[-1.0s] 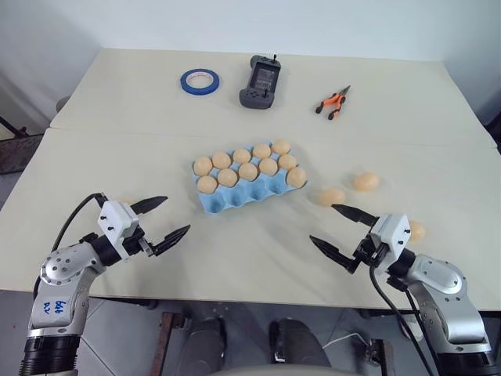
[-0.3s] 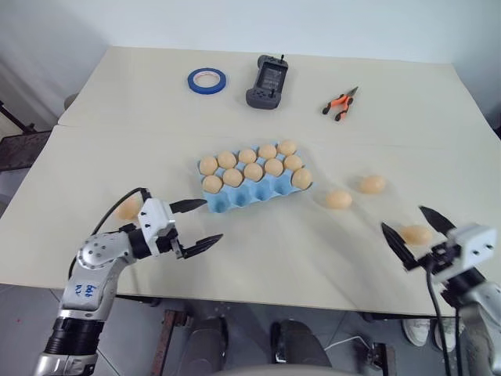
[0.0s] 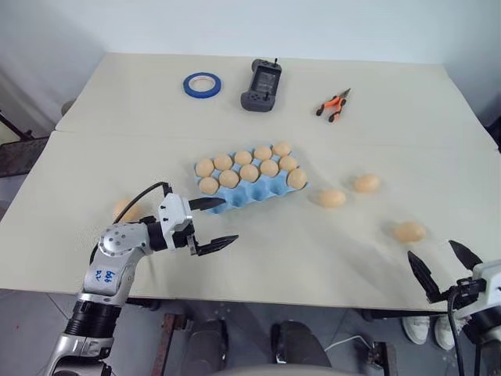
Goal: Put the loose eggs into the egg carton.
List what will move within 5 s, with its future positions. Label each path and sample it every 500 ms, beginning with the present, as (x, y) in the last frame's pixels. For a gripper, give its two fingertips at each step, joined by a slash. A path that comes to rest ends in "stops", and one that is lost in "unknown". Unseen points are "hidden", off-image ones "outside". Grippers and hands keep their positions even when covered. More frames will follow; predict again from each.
brown egg: (409, 232) (410, 232) (398, 226) (315, 187) (278, 183) (280, 183) (275, 182) (277, 182) (275, 182) (277, 182) hidden
brown egg: (332, 198) (333, 199) (331, 197) (326, 197) hidden (336, 198) (329, 196) (330, 197) (327, 197) (264, 181) (248, 183)
brown egg: (125, 211) (123, 213) (121, 215) (117, 216) (118, 215) stops
left gripper: (226, 201)/(239, 236) (236, 210)/(243, 248) (239, 213)/(246, 254) (190, 201)/(211, 230) (188, 196)/(211, 223) (203, 195)/(224, 224) (229, 193)/(244, 226) (227, 193)/(243, 226) (217, 193)/(235, 226) (192, 197)/(213, 226) (197, 196)/(218, 224)
right gripper: (449, 240)/(408, 251) (427, 220)/(394, 236) (409, 220)/(383, 228) (322, 178)/(300, 193) (279, 162)/(263, 187) (341, 180)/(316, 206) (386, 215)/(356, 233) (346, 190)/(325, 213) (325, 188)/(314, 204) (260, 170)/(250, 188) (277, 172)/(262, 190)

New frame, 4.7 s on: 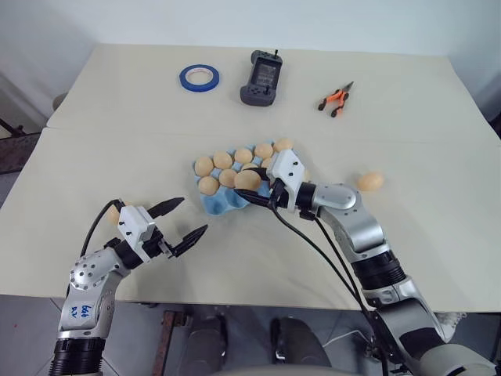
brown egg: (247, 181) (249, 184) (251, 186) (254, 188) (253, 189) (250, 188) (252, 188) stops
brown egg: (370, 182) (366, 180) (361, 178) (361, 178) (335, 174) (263, 180) (225, 198) (230, 195) stops
brown egg: (121, 214) (120, 213) (120, 213) (120, 212) (118, 213) (113, 214) (115, 213) (114, 213) (113, 214) (115, 213) (135, 207)
left gripper: (185, 198)/(208, 225) (204, 194)/(225, 224) (224, 190)/(241, 222) (234, 189)/(250, 222) (215, 192)/(233, 224) (179, 201)/(202, 227) (164, 208)/(191, 231) (151, 210)/(180, 232) (100, 214)/(137, 227) (93, 212)/(130, 218) (126, 202)/(152, 207)
right gripper: (242, 169)/(233, 189) (300, 173)/(282, 191) (357, 178)/(330, 193) (381, 174)/(352, 187) (330, 160)/(311, 175) (252, 163)/(240, 188) (223, 173)/(211, 207) (262, 168)/(252, 206) (305, 194)/(296, 229) (305, 198)/(296, 232) (301, 197)/(292, 231)

